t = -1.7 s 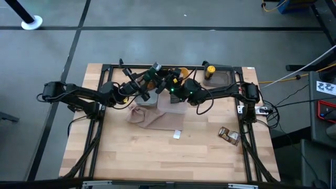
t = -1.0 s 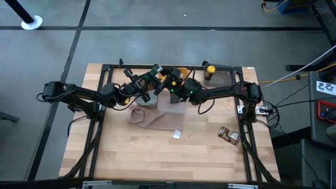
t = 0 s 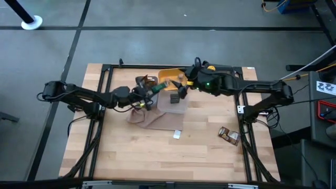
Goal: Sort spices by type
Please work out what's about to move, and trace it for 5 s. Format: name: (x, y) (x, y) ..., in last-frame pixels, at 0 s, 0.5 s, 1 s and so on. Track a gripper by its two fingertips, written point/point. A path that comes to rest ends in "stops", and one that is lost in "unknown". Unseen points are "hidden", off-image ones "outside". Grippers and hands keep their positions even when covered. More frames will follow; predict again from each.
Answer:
green spice bottle with black cap: (160, 87) hidden hidden hidden hidden hidden hidden hidden hidden hidden (167, 99)
robot's left gripper: (158, 86)/(159, 90) (160, 90)/(160, 95) (165, 99)/(165, 104) (162, 99)/(162, 103) (159, 96)/(159, 100) (159, 97)/(158, 101) (164, 96)/(163, 102) (168, 94)/(167, 100) (167, 91)/(167, 97) (158, 89)/(158, 96) (157, 93)/(157, 100)
robot's right gripper: (171, 80)/(179, 69) (179, 87)/(186, 76) (179, 99)/(183, 87) (182, 108)/(186, 96) (182, 113)/(186, 100) (182, 114)/(186, 101) (184, 115)/(187, 102) (186, 115)/(188, 103) (193, 117)/(197, 104) (212, 132)/(216, 120) (222, 138)/(230, 128)

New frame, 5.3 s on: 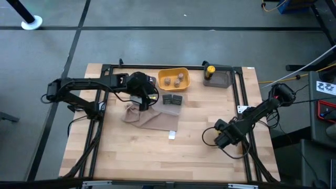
brown and orange spice pouch: hidden hidden hidden (193, 122) (187, 128) (183, 133) (183, 135) (183, 136) (181, 137) (180, 136) (180, 133)
robot's left gripper: (157, 94)/(157, 100) (157, 94)/(157, 100) (157, 94)/(157, 101) (158, 101)/(158, 108) (166, 110)/(164, 117) (170, 112)/(168, 119) (173, 115)/(170, 122) (178, 123)/(174, 130) (174, 130)/(169, 136) (175, 130)/(169, 136) (181, 125)/(176, 132)
robot's right gripper: (222, 138)/(229, 129) (222, 136)/(228, 129) (213, 134)/(214, 133) (193, 125)/(195, 123) (184, 130)/(185, 126) (180, 137)/(179, 133) (185, 140)/(184, 136) (184, 140)/(183, 136) (182, 141)/(181, 137) (182, 141)/(181, 137) (179, 135)/(178, 131)

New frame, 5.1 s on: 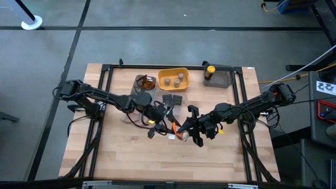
brown and orange spice pouch: (180, 133) (178, 129) (176, 126) (169, 112) (159, 105) (149, 100) (138, 94) hidden hidden (135, 94) (134, 94)
robot's left gripper: (181, 126)/(177, 133) (179, 129)/(179, 130) (180, 126)/(179, 126) (170, 112)/(170, 112) (150, 91)/(150, 91) (132, 84)/(132, 84) (131, 91)/(131, 91) (131, 91)/(131, 92) (131, 89)/(131, 93) (131, 85)/(132, 89) (117, 81)/(119, 85)
robot's right gripper: (178, 135)/(178, 131) (178, 134)/(177, 130) (175, 129)/(174, 122) (175, 114)/(177, 103) (181, 114)/(183, 104) (187, 119)/(188, 109) (189, 120)/(189, 110) (189, 121)/(190, 111) (190, 121)/(190, 111) (194, 118)/(194, 108) (207, 108)/(208, 98)

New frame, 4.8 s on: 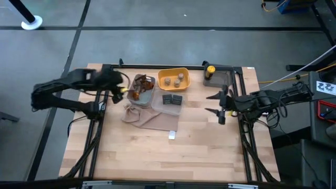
robot's left gripper: (123, 83)/(125, 87) (114, 81)/(116, 85) (129, 94)/(129, 98) (136, 103)/(136, 107) (137, 104)/(136, 108) (137, 104)/(136, 108) (134, 106)/(133, 110) stops
robot's right gripper: (204, 109)/(205, 99) (208, 107)/(209, 96) (213, 108)/(213, 99) (213, 110)/(213, 102) (213, 113)/(212, 106) (212, 114)/(210, 107) (212, 115)/(210, 107) (212, 116)/(210, 109) (212, 116)/(210, 108) (212, 115)/(211, 107) (211, 113)/(210, 105)

